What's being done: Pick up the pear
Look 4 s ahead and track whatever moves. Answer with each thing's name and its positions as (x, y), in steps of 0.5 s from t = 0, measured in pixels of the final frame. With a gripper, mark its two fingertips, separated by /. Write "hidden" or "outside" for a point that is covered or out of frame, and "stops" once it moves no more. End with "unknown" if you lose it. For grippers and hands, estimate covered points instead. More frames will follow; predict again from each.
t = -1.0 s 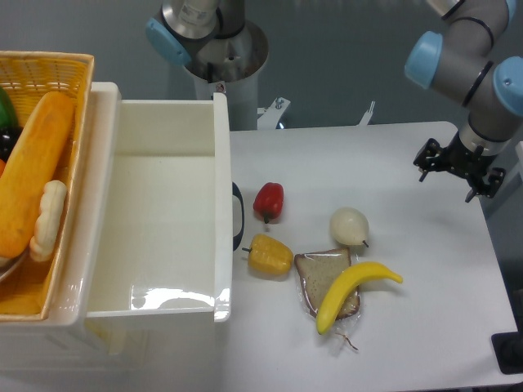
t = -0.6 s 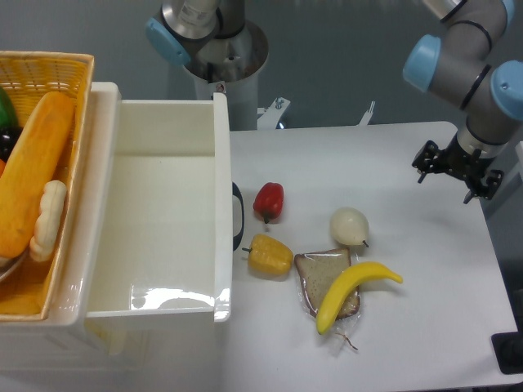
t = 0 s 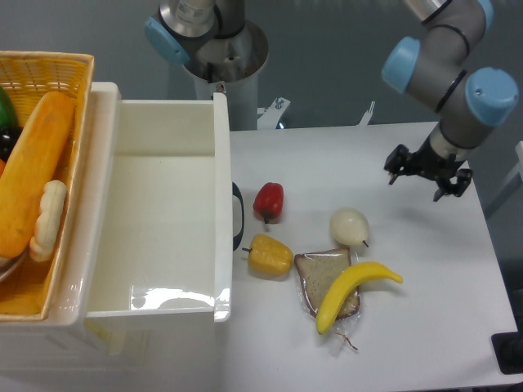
pale round pear: (349, 226) (349, 226) (349, 226) (349, 226) (349, 226) (348, 226) (360, 225) (404, 210) (420, 191)
gripper: (445, 194)/(404, 179) (408, 215)/(366, 206) (386, 224)/(346, 218) (379, 229)/(340, 224) (377, 229)/(338, 225) (374, 229)/(340, 225) (377, 226)/(356, 224) (416, 210)/(411, 210) (427, 192)/(426, 192)

